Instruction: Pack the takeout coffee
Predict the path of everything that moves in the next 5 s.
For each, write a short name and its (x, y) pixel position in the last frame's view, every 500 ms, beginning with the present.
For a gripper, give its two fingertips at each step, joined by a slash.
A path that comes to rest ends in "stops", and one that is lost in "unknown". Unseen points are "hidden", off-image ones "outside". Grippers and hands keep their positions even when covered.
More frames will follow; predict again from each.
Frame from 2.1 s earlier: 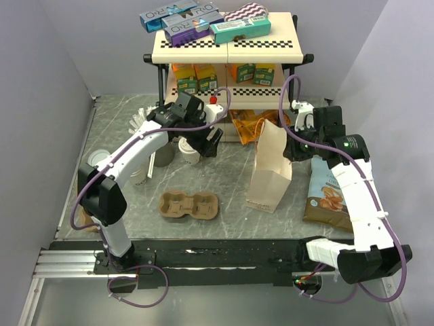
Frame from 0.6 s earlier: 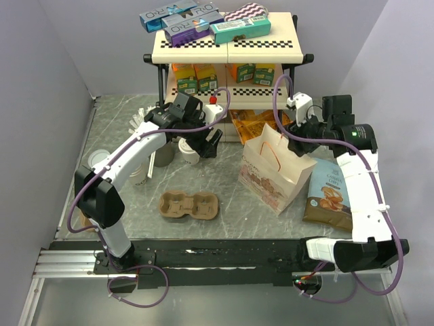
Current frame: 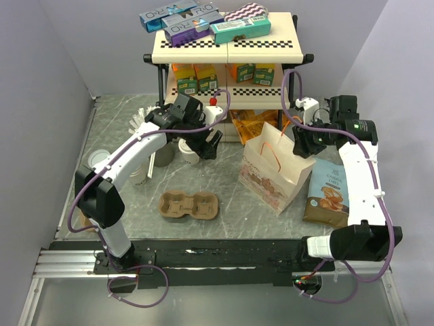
paper bag with orange handles: (276, 169) (276, 168) (274, 167) (274, 162) (274, 160) stops
robot's left gripper: (204, 145)/(216, 158) (204, 146)/(216, 158) (201, 159)/(205, 178) (192, 182)/(192, 201) (191, 189)/(189, 205) (192, 193)/(189, 208) (192, 197)/(189, 209) (191, 194)/(187, 208) (191, 198)/(188, 209) stops
robot's right gripper: (294, 152)/(303, 146) (290, 150)/(295, 147) (292, 143)/(292, 143) stops

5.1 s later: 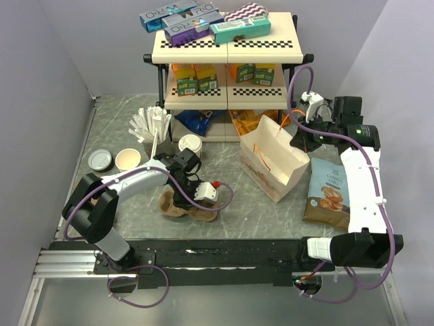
paper bag with orange handles: (274, 158) (274, 158) (278, 156) (280, 159) (277, 161) (274, 162) (268, 166) (262, 163) (261, 161) (263, 157) (266, 160)
brown cardboard cup carrier: (189, 206) (189, 206) (188, 203) (210, 153) (234, 128) (259, 128) (260, 138) (257, 142) (256, 146) (261, 154) (269, 162)
robot's left gripper: (191, 201)/(188, 210) (191, 202)/(189, 210) (190, 200)/(188, 207) (213, 152)/(212, 160) (227, 128)/(228, 138) (257, 126)/(258, 137) (259, 137)/(259, 148) (254, 140)/(255, 150) (250, 145)/(251, 155) (261, 148)/(260, 158) (267, 158)/(264, 168)
robot's right gripper: (291, 143)/(291, 143) (291, 143)/(291, 143) (294, 140)/(294, 140) (296, 142)/(296, 142) (290, 143)/(290, 143) (286, 142)/(286, 142) (280, 150)/(280, 150) (274, 149)/(274, 149) (271, 146)/(271, 146) (272, 138)/(272, 138) (271, 143)/(271, 143)

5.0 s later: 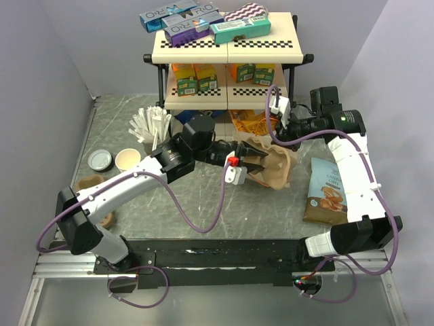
paper bag with orange handles: (266, 160) (264, 162) (264, 166) (266, 165) (266, 164) (264, 166) (261, 167) (259, 169) (260, 169) (261, 168) (257, 176)
brown cardboard cup carrier: (269, 162) (270, 162) (270, 166) (270, 166) (268, 164) (265, 165) (261, 166) (259, 167) (261, 168) (262, 167) (260, 173)
robot's left gripper: (267, 158)/(264, 167) (269, 156)/(266, 166) (265, 160)/(263, 168) (263, 159)/(260, 167) (257, 163)/(254, 171) (260, 158)/(257, 167) (257, 158)/(255, 167) (256, 164)/(254, 173) (256, 165)/(254, 173) (257, 164)/(254, 172) (256, 168)/(253, 176)
robot's right gripper: (271, 143)/(271, 143) (272, 142)/(272, 142) (273, 146)/(273, 146) (276, 146)/(276, 146) (276, 148)/(276, 148) (274, 150)/(274, 150) (274, 151)/(274, 151) (273, 153)/(273, 153) (272, 153)/(272, 153) (271, 149)/(271, 149) (266, 154)/(266, 154)

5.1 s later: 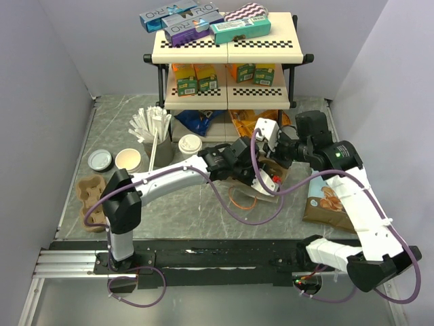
paper bag with orange handles: (256, 177) (255, 181) (254, 185) (255, 186) (255, 186) (254, 186) (254, 185) (251, 182) (249, 180) (246, 177) (245, 175)
brown cardboard cup carrier: (260, 174) (258, 177) (256, 181) (256, 181) (256, 181) (256, 181) (256, 181) (253, 181) (251, 181) (247, 180) (245, 178)
robot's left gripper: (256, 169)/(253, 176) (257, 170)/(254, 177) (257, 175)/(254, 182) (259, 173)/(256, 180) (261, 172)/(258, 179) (260, 170)/(254, 186) (258, 173)/(254, 189) (255, 176)/(252, 195) (251, 177)/(248, 192) (249, 173)/(246, 189) (253, 170)/(251, 193)
robot's right gripper: (266, 155)/(266, 155) (266, 160)/(266, 160) (263, 167)/(263, 167) (264, 170)/(264, 170) (265, 170)/(265, 170) (264, 169)/(264, 169) (263, 167)/(263, 167) (261, 166)/(261, 166) (261, 166)/(261, 166) (264, 166)/(264, 166) (263, 154)/(263, 154)

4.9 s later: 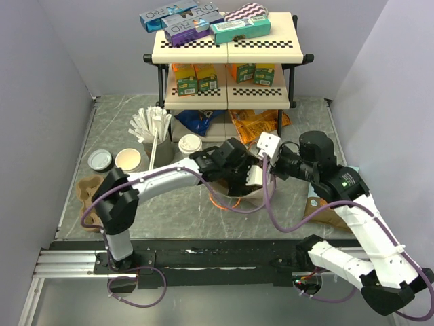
paper bag with orange handles: (243, 175) (252, 174) (254, 171) (260, 164) (261, 164) (273, 140) (279, 134) (268, 179) (264, 190) (264, 190) (268, 177)
brown cardboard cup carrier: (243, 179) (251, 177) (255, 175) hidden hidden hidden hidden hidden hidden hidden hidden
robot's left gripper: (251, 172)/(248, 193) (261, 153)/(260, 178) (257, 130)/(257, 156) (234, 136)/(229, 166) (255, 142)/(254, 151) (269, 114)/(269, 114) (270, 82)/(270, 82) (246, 139)/(249, 166) (242, 127)/(244, 159) (254, 133)/(250, 163) (255, 151)/(248, 174)
robot's right gripper: (263, 160)/(263, 160) (264, 151)/(264, 151) (266, 154)/(266, 154) (269, 142)/(269, 142) (269, 134)/(273, 129) (283, 94)/(283, 94) (297, 65)/(297, 65) (270, 145)/(284, 133) (274, 145)/(292, 125) (276, 155)/(291, 140) (282, 153)/(286, 148)

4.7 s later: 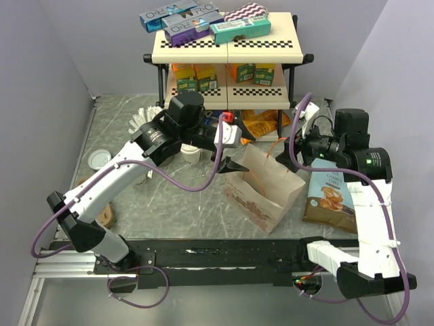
paper bag with orange handles: (264, 190) (270, 169) (278, 132) (277, 137) (276, 144) (271, 149) (268, 156) (268, 163) (264, 167) (258, 165) (283, 168)
brown cardboard cup carrier: hidden hidden (276, 141) (276, 147) (275, 155) (270, 162) (264, 167) (264, 170) hidden hidden hidden
robot's left gripper: (255, 141)/(249, 170) (255, 164)/(255, 167) (271, 128)/(270, 149) (246, 126)/(246, 164) (279, 151)/(275, 177) (290, 168)/(290, 170) (273, 147)/(266, 182) (270, 165)/(262, 189) (265, 144)/(265, 144) (269, 105)/(269, 105) (250, 84)/(250, 84)
robot's right gripper: (277, 158)/(290, 143) (283, 149)/(283, 149) (292, 89)/(292, 89) (291, 95)/(291, 95) (287, 109)/(287, 109) (284, 113)/(284, 113) (282, 116)/(282, 116) (283, 120)/(283, 120) (278, 119)/(278, 119) (285, 100)/(285, 100) (270, 108)/(270, 108)

